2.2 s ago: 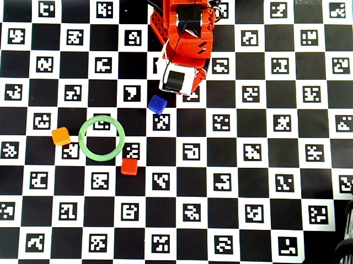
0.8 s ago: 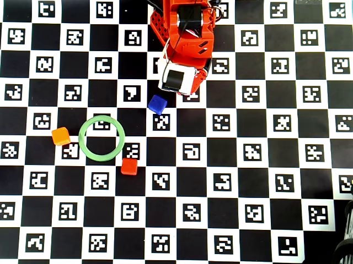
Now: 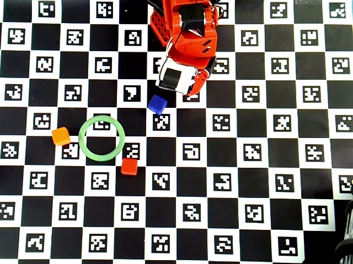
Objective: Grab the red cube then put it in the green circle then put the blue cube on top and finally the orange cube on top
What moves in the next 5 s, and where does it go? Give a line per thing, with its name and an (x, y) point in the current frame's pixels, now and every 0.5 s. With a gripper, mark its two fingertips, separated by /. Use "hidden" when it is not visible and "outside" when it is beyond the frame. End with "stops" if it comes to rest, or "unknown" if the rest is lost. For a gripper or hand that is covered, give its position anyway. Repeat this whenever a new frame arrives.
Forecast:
red robot gripper: (189, 74)/(191, 75) (187, 73)/(189, 74) (184, 75)/(186, 77) (176, 89)/(177, 92) (168, 104)/(168, 107) (153, 120)/(152, 128) (136, 137)/(134, 152) (131, 145)/(125, 182) (131, 150)/(126, 187) (130, 156)/(126, 191) (130, 156)/(126, 192)

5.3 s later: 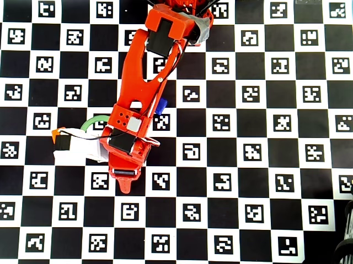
red robot gripper: (130, 156)/(125, 193) (130, 156)/(123, 193) (132, 157)/(125, 195) (132, 157)/(125, 195) (131, 158)/(125, 191) (131, 158)/(127, 182) (131, 158)/(128, 174) (127, 142)/(125, 158) (122, 117)/(121, 134) (114, 106)/(115, 123) (108, 113)/(110, 129)

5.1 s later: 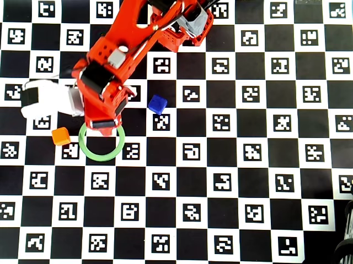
red robot gripper: (108, 114)/(109, 131) (102, 123)/(103, 139) (99, 128)/(99, 145) (99, 129)/(99, 145) (100, 129)/(99, 145) (101, 129)/(100, 145) (101, 129)/(101, 145) (102, 128)/(101, 144) (102, 128)/(101, 144) (102, 128)/(101, 145) (102, 128)/(100, 163)

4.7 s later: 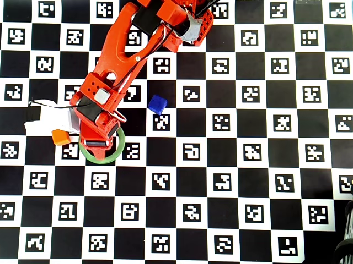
red robot gripper: (102, 128)/(100, 158) (102, 128)/(99, 166) (100, 128)/(97, 166) (111, 115)/(106, 156) (123, 103)/(115, 146) (134, 91)/(124, 135) (145, 91)/(137, 133) (156, 92)/(149, 132) (162, 93)/(156, 131) (160, 95)/(154, 133) (158, 96)/(152, 134)

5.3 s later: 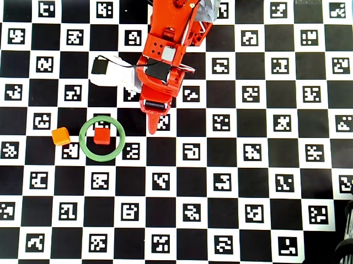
red robot gripper: (158, 96)/(152, 134) (162, 96)/(147, 133) (161, 96)/(145, 131) (161, 96)/(143, 128) (159, 97)/(142, 126) (154, 99)/(141, 122) (149, 101)/(141, 118) (135, 106)/(130, 121) (114, 113)/(112, 129) (97, 120)/(96, 136) (92, 124)/(92, 140)

